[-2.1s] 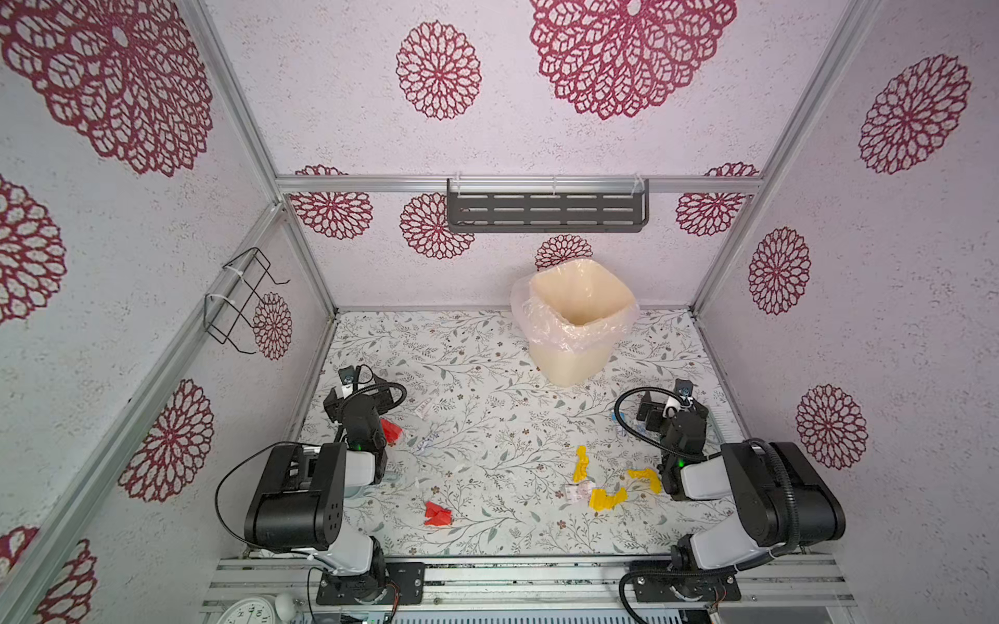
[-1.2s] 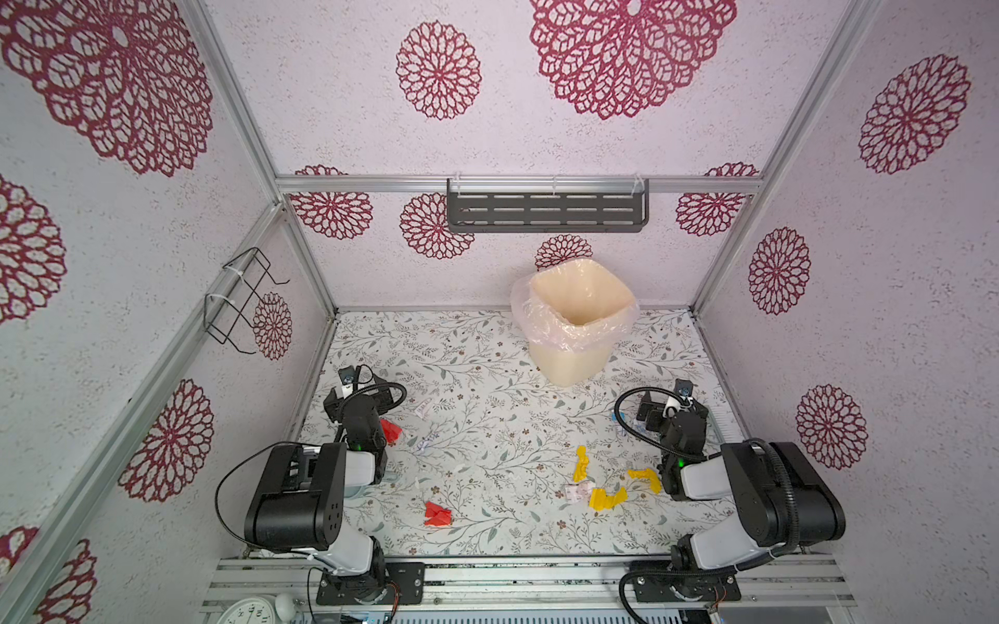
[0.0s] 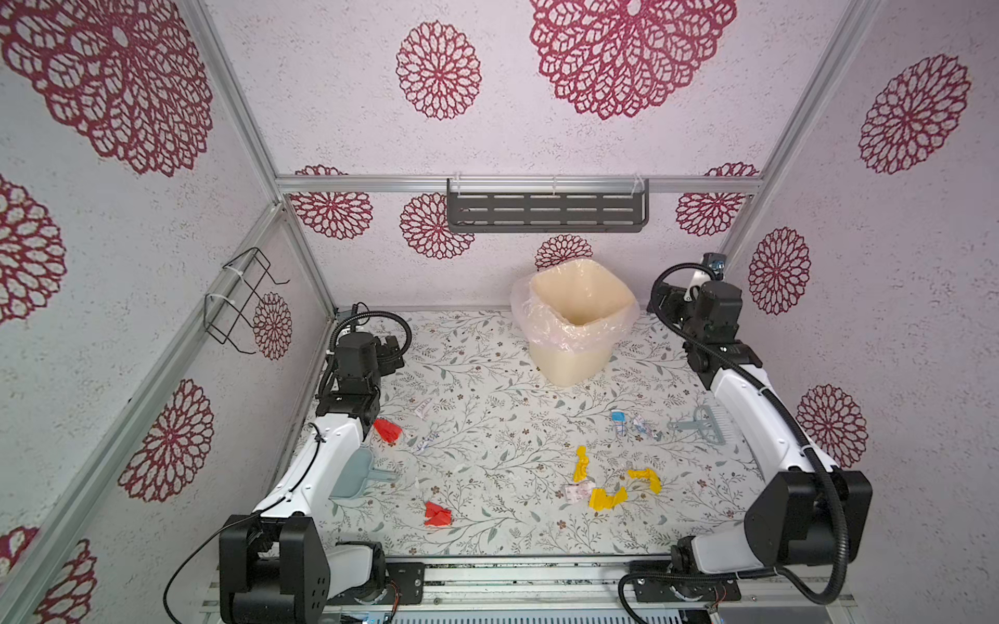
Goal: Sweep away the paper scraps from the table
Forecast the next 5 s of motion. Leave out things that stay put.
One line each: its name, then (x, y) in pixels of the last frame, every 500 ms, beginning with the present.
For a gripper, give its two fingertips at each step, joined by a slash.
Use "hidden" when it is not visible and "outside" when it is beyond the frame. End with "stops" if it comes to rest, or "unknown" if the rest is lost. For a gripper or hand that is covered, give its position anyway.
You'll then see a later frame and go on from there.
cream bin with plastic liner: (574, 320) (574, 320) (573, 320) (570, 321) (540, 334) (506, 349) (492, 355) stops
robot's left gripper: (347, 351)/(388, 339) (375, 354)/(416, 346) (376, 358)/(416, 350) (380, 359)/(419, 351) (363, 372)/(404, 362) (349, 382)/(390, 370) (346, 385)/(388, 372) stops
robot's right gripper: (657, 283)/(702, 292) (615, 276)/(647, 281) (606, 284)/(628, 288) (601, 296)/(617, 298) (572, 307)/(585, 307) (537, 318)/(549, 317) (524, 322)/(536, 322) (516, 321)/(533, 321) (521, 311)/(552, 313) (567, 281)/(603, 290) (651, 335)/(691, 362)

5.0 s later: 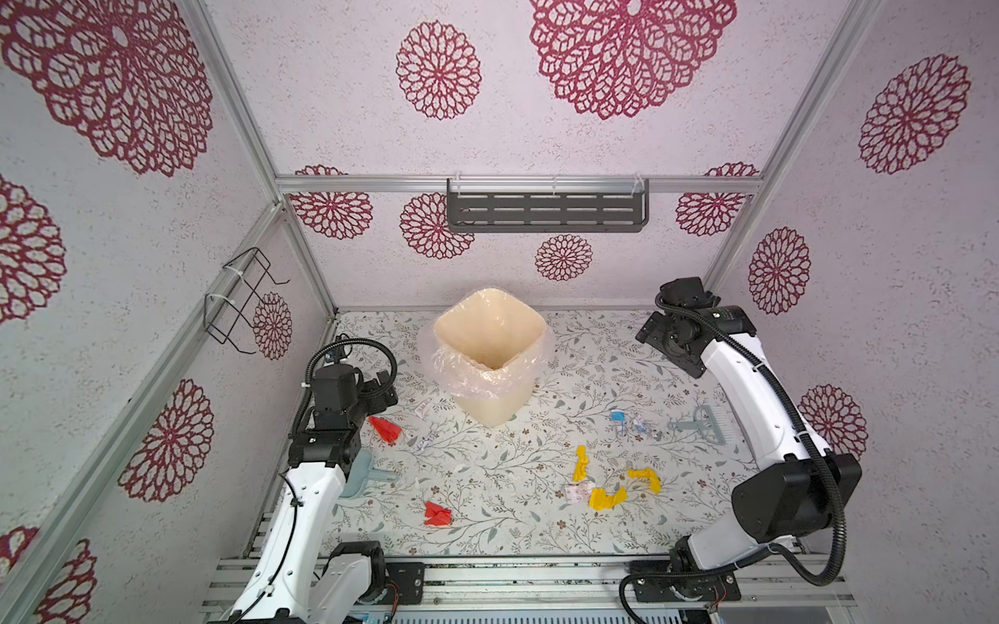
robot's right gripper: (651, 335)/(691, 362) (681, 372)/(702, 411) (686, 394)/(694, 432) (690, 402)/(700, 432) (687, 409)/(695, 435) (679, 415)/(687, 439) (679, 421)/(685, 438) (679, 424)/(682, 435) (679, 424)/(681, 432) (681, 424)/(683, 431) (685, 413)/(689, 419)

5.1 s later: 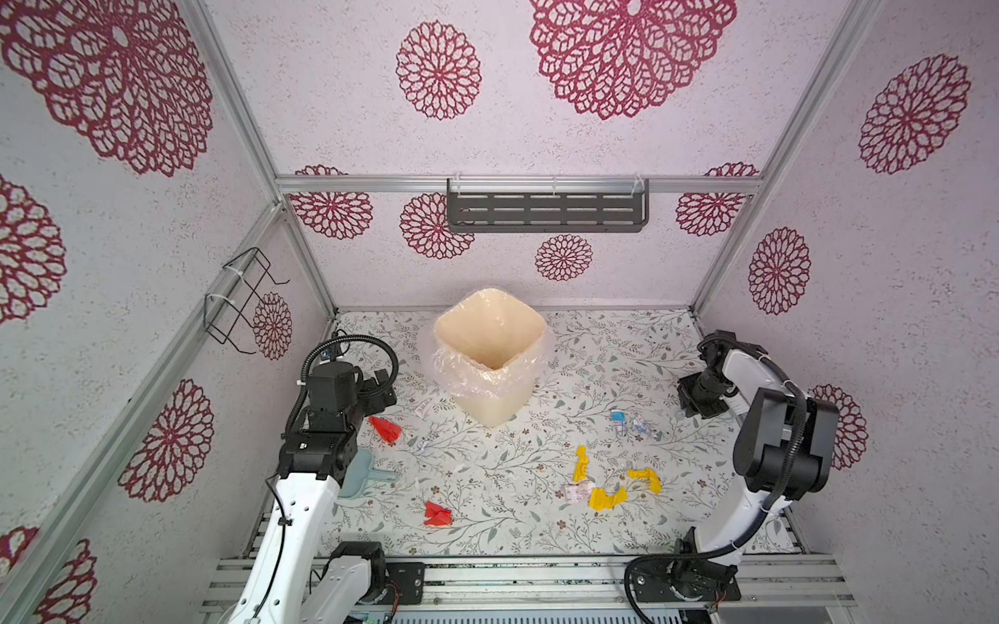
light blue hand brush: (699, 406) hidden hidden (548, 281) (529, 282) (536, 277) (529, 279) (522, 280) (512, 273) (502, 264) (511, 256)
robot's left gripper: (339, 389)/(384, 375) (359, 347)/(406, 338) (391, 315)/(438, 313) (450, 295)/(492, 298) (489, 309)/(520, 309) (476, 311)/(506, 315) (500, 297)/(520, 301) (521, 299)/(525, 300) (519, 299)/(521, 299) (502, 277)/(504, 277) (518, 266)/(520, 265)
robot's right gripper: (685, 409)/(689, 416) (661, 369)/(668, 374) (608, 322)/(617, 324) (553, 325)/(562, 322) (529, 332)/(537, 328) (537, 325)/(545, 321) (529, 331)/(537, 326) (523, 335)/(531, 330) (514, 336)/(544, 321) (554, 328)/(587, 324) (552, 312)/(563, 316)

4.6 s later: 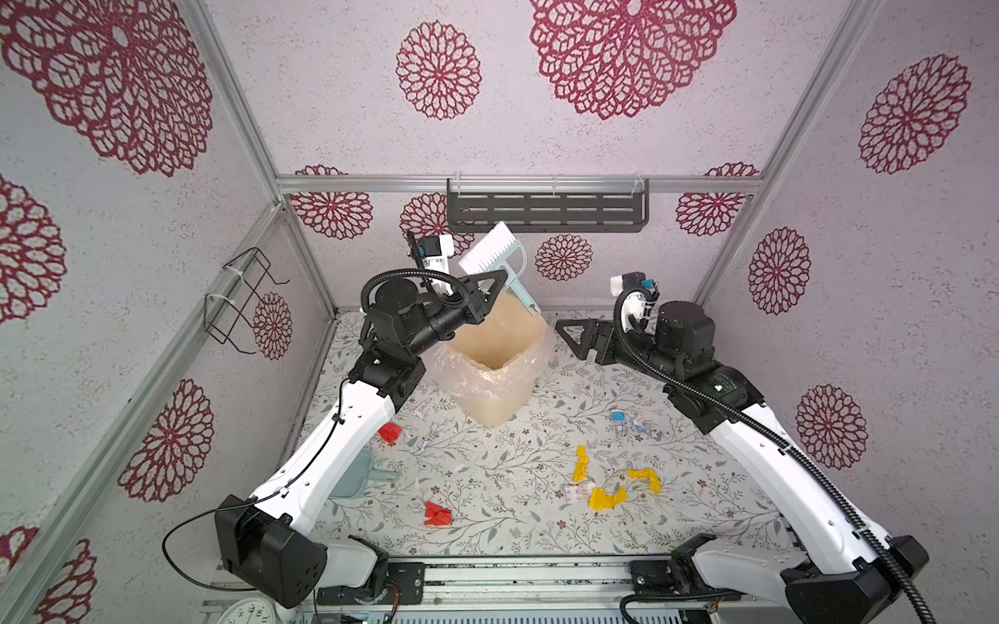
light blue hand brush: (499, 262) (514, 254) (517, 253) (518, 254) (518, 256) (525, 255) (561, 248) (595, 252) (608, 263) (613, 269) (613, 271)
robot's left gripper: (502, 274)/(504, 273) (520, 266)/(522, 265) (522, 263)/(524, 262) (523, 266)/(525, 265) (525, 268)/(526, 267) (516, 276)/(533, 266) (474, 298)/(501, 285) (376, 401)/(410, 369) (362, 476)/(388, 435) (373, 496)/(390, 459) (375, 493)/(388, 462)
robot's right gripper: (556, 325)/(583, 325) (554, 306)/(563, 309) (555, 296)/(558, 299) (558, 295)/(559, 296) (559, 293)/(559, 294) (564, 291)/(564, 292) (596, 278)/(596, 279) (633, 284)/(634, 285) (647, 298)/(648, 299) stops

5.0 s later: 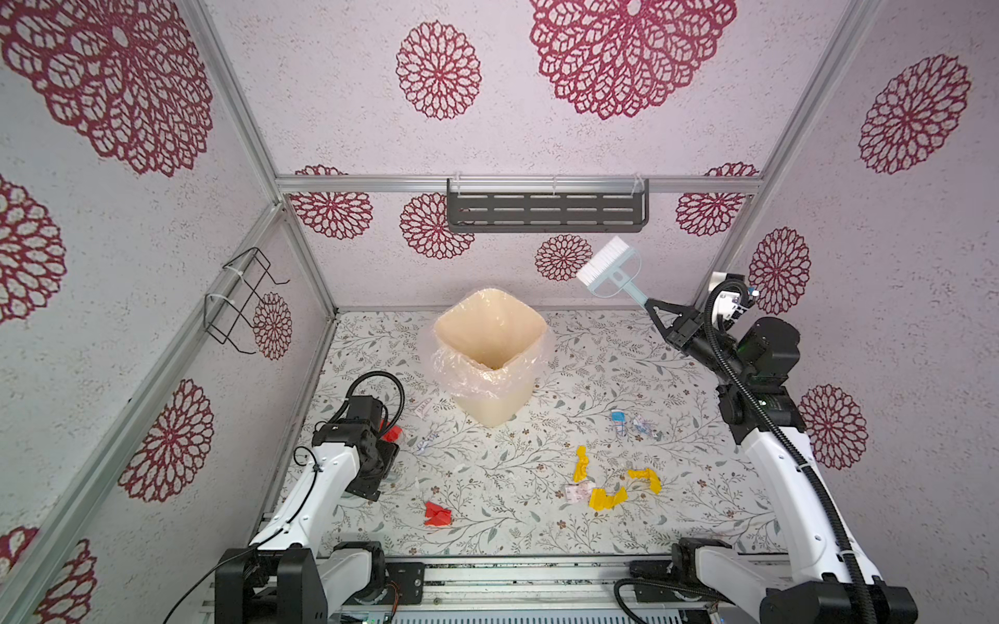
light blue hand brush: (613, 271) (613, 273) (613, 275) (613, 275) (613, 275) (612, 275) (611, 275) (611, 276) (610, 276) (624, 292) (639, 321)
light blue dustpan: hidden (354, 473) (354, 473) (354, 473) (354, 473) (354, 473) (342, 458) (323, 437) (304, 415) (398, 327) (502, 311)
robot's left gripper: (375, 493)/(388, 462) (382, 489)/(395, 462) (384, 485)/(394, 461) (387, 484)/(396, 462) (388, 486)/(395, 466) (388, 484)/(393, 470) (388, 482)/(392, 472) (385, 481)/(388, 472) (355, 439)/(360, 429) (382, 342)/(393, 338) (484, 354)/(495, 359)
robot's right gripper: (649, 302)/(650, 303) (648, 304)/(650, 306) (649, 305)/(650, 307) (648, 305)/(649, 307) (647, 305)/(649, 307) (647, 305)/(649, 307) (647, 306)/(648, 307) (647, 306)/(648, 307) (646, 306)/(647, 308) (653, 302)/(656, 303) (669, 337)/(672, 338)

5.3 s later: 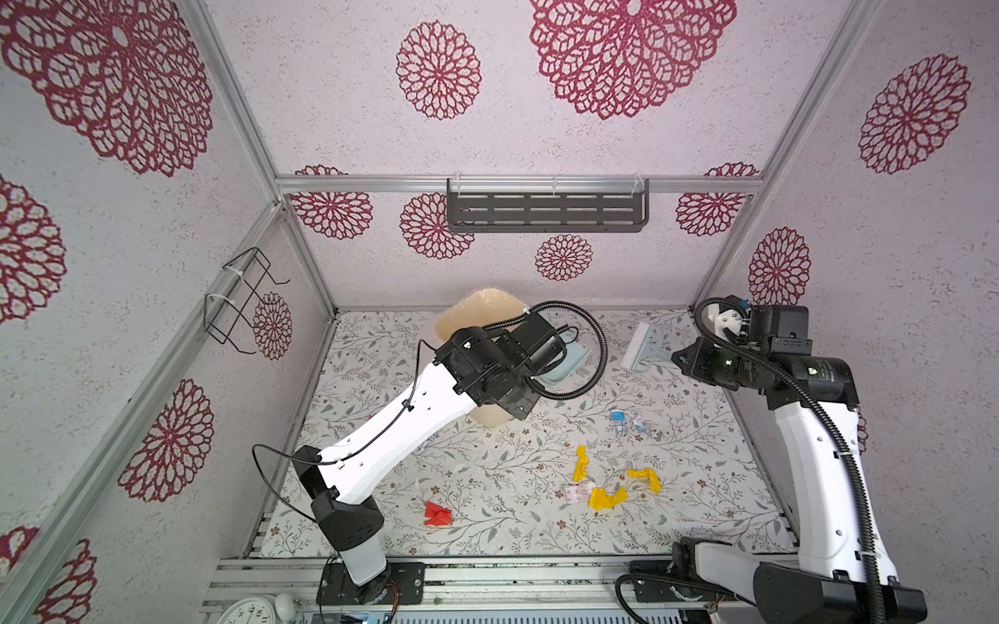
light blue hand brush: (646, 348) (642, 382) (633, 407) (623, 427) (620, 431) (614, 441) (603, 444) (593, 438) (600, 443) stops
light blue dustpan: (559, 362) (565, 414) (561, 445) (553, 467) (544, 478) (536, 485) (533, 487) (531, 487) (530, 495) stops
yellow paper scrap: (581, 463) (581, 463) (581, 463) (581, 463) (581, 463) (581, 463) (573, 465) (564, 468) stops
robot's left gripper: (511, 389)/(520, 395) (518, 437)/(526, 445) (522, 462)/(529, 471) (507, 484)/(513, 493) (497, 496)/(504, 504) (490, 502)/(496, 511) (488, 504)/(495, 513) (488, 505)/(494, 514) (478, 516)/(485, 525) (481, 521)/(488, 530) (488, 522)/(495, 531)
robot's right gripper: (675, 357)/(679, 358) (672, 383)/(677, 385) (650, 405)/(655, 406) (634, 423)/(639, 423) (626, 435)/(631, 435) (621, 445)/(626, 445) (608, 448)/(612, 447) (601, 439)/(605, 439) (612, 443)/(617, 442) (615, 446)/(620, 445) (604, 450)/(608, 450)

